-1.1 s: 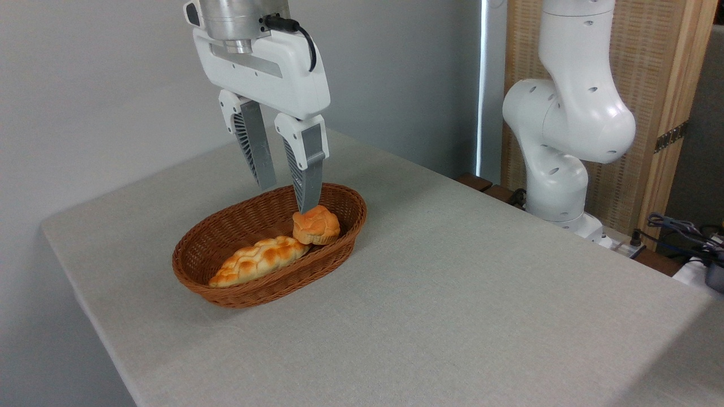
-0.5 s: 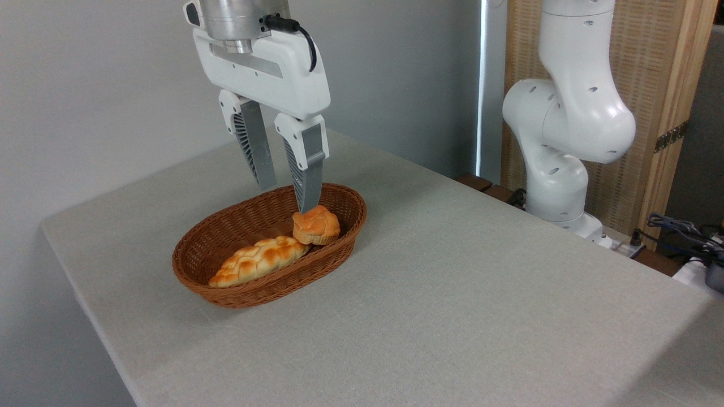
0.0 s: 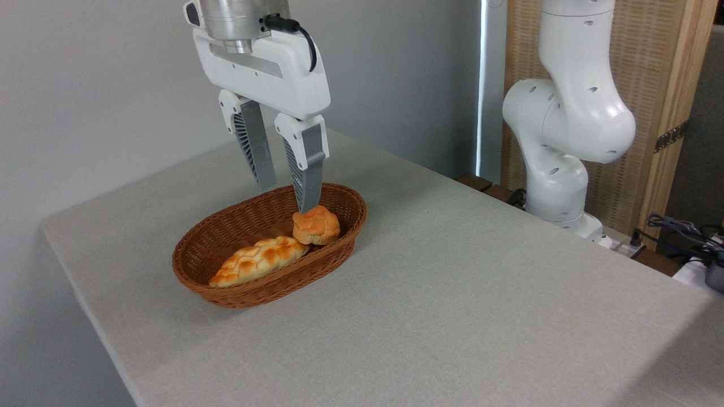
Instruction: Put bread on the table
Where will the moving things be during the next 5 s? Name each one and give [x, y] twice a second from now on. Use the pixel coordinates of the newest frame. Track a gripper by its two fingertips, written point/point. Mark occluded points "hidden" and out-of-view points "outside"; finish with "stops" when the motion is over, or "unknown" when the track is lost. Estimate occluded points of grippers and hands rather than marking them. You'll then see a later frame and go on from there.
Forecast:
robot gripper: [267, 188]/[307, 211] [267, 188]/[307, 211] [267, 188]/[307, 211] [264, 183]/[303, 208] [269, 185]/[304, 211] [283, 194]/[310, 220] [295, 202]/[317, 229] [303, 208]/[324, 233] stops

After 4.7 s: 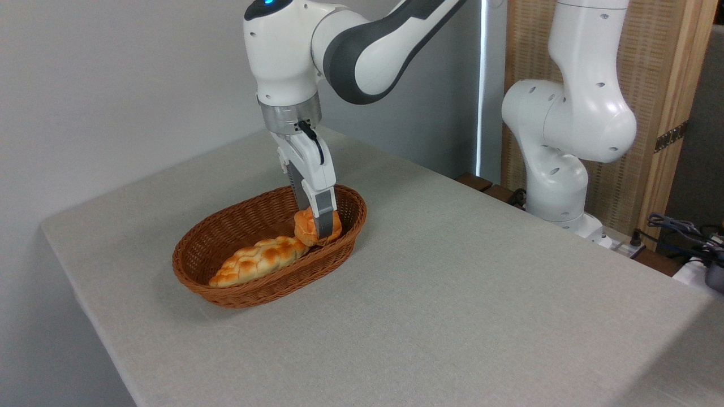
round orange bread roll: [317, 225] [317, 226] [317, 225] [314, 222] [304, 220] [316, 254] [324, 314] [298, 336] [278, 342] stops
robot gripper: [304, 211]/[325, 237] [305, 213]/[324, 235] [307, 213]/[321, 231] [306, 212]/[316, 225] [297, 208]/[307, 221] [307, 238]/[319, 253] [313, 296]/[327, 314] [289, 320]/[301, 338] [274, 324]/[295, 350] [250, 270]/[280, 300] [232, 213]/[269, 245]

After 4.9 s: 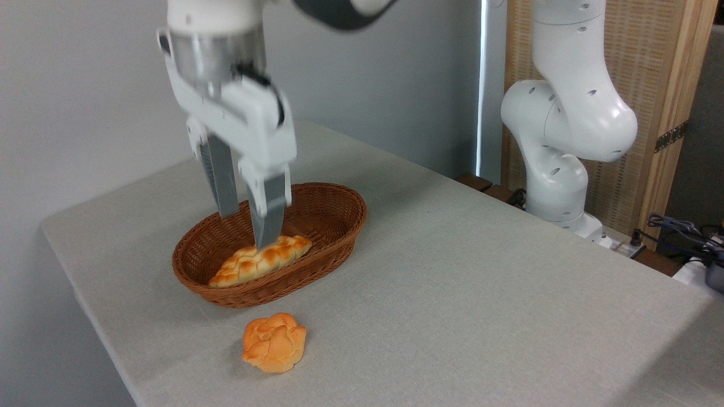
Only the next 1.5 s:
robot gripper: [228, 215]/[266, 248] [245, 205]/[282, 236] [262, 195]/[299, 225] [271, 189]/[309, 218]

